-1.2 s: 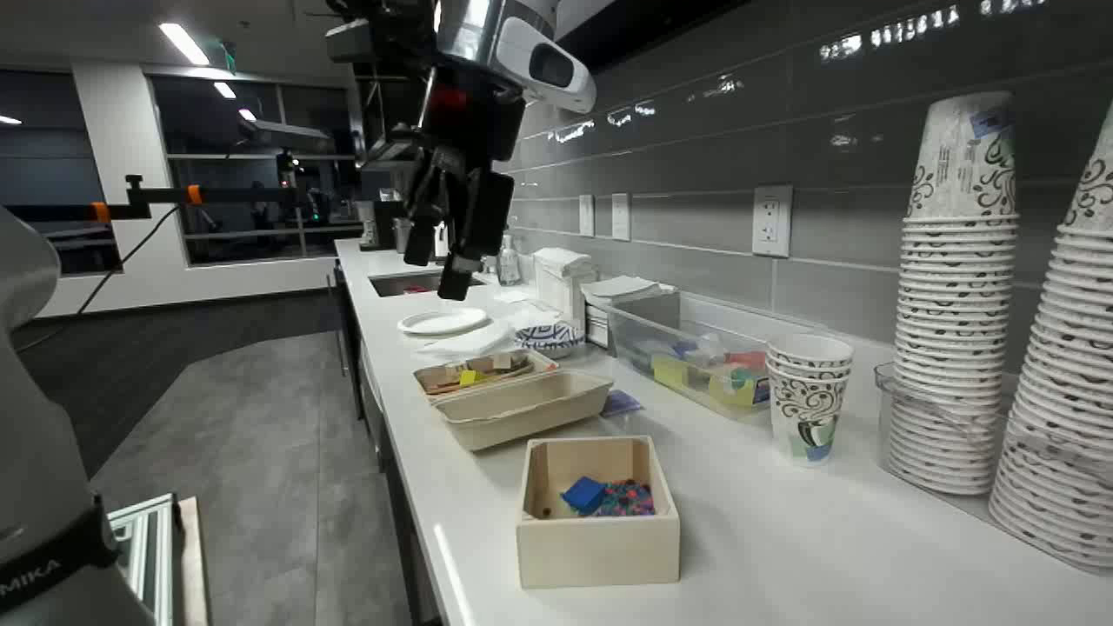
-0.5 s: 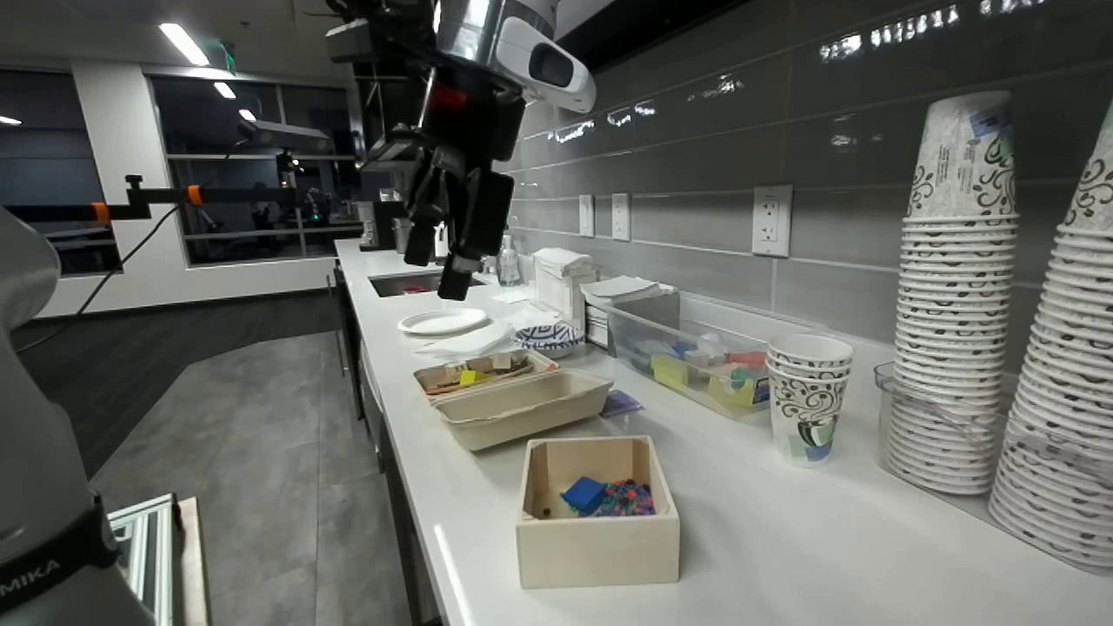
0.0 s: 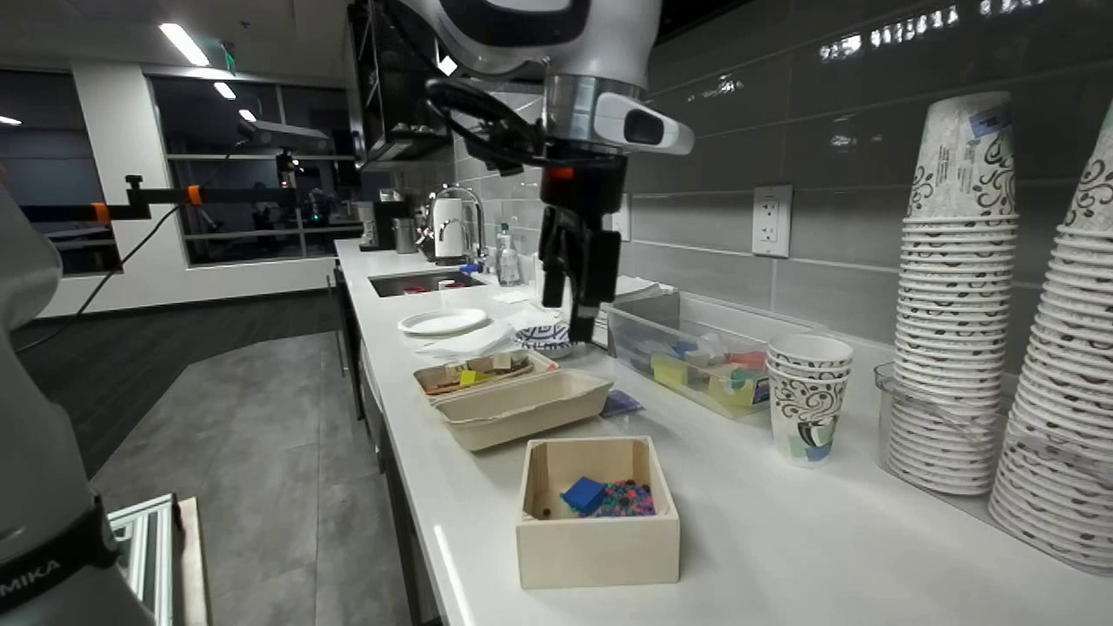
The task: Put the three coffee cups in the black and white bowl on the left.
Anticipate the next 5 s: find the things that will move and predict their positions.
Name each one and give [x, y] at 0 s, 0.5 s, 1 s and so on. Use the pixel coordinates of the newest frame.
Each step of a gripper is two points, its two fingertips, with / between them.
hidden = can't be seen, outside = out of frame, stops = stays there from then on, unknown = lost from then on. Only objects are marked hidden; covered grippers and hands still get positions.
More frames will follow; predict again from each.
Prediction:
stack of three patterned coffee cups: [809, 398] [809, 398] [809, 398] [809, 398] [809, 398] [799, 368] [711, 323] [588, 270] [502, 247] [500, 259] [524, 280]
gripper: [576, 339]/[549, 309] [692, 365]/[676, 330] [782, 372]/[782, 334] [803, 409]/[822, 368] [797, 412]/[809, 391] [794, 373]/[796, 370] [709, 325]/[711, 323] [584, 263]/[585, 262] [498, 231]/[498, 230] [498, 251]/[497, 250] [536, 274]/[535, 273]

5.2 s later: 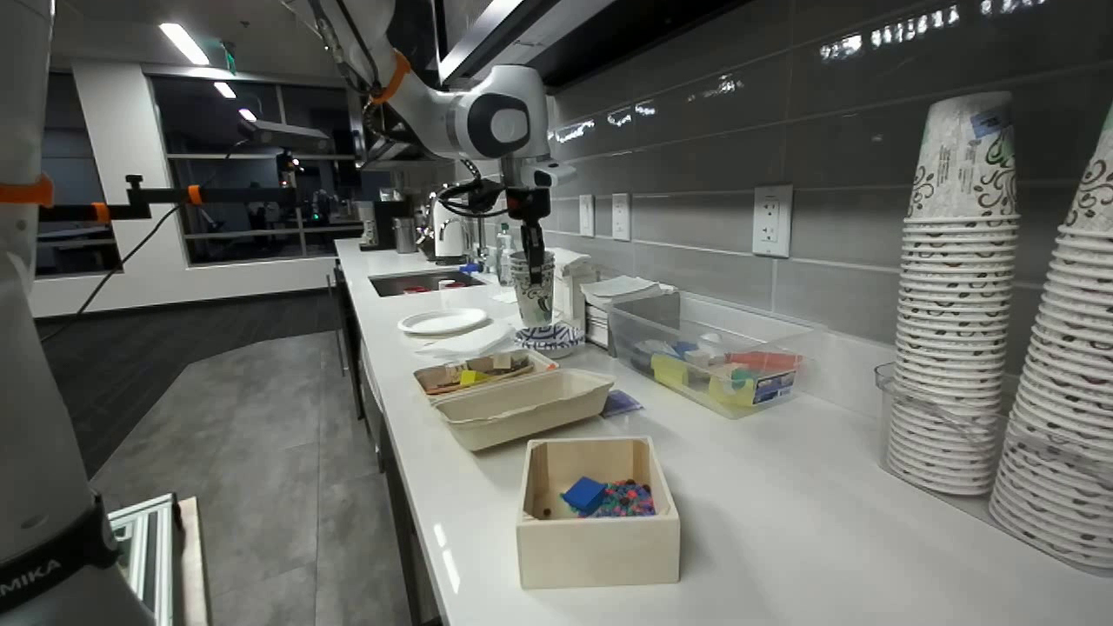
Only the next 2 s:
stack of three patterned coffee cups: [534, 289] [540, 299] [546, 310] [551, 318] [551, 318]
gripper: [537, 283]/[537, 282] [547, 305]/[547, 304] [550, 313]/[548, 308] [533, 277]/[523, 265] [523, 256]/[492, 244]

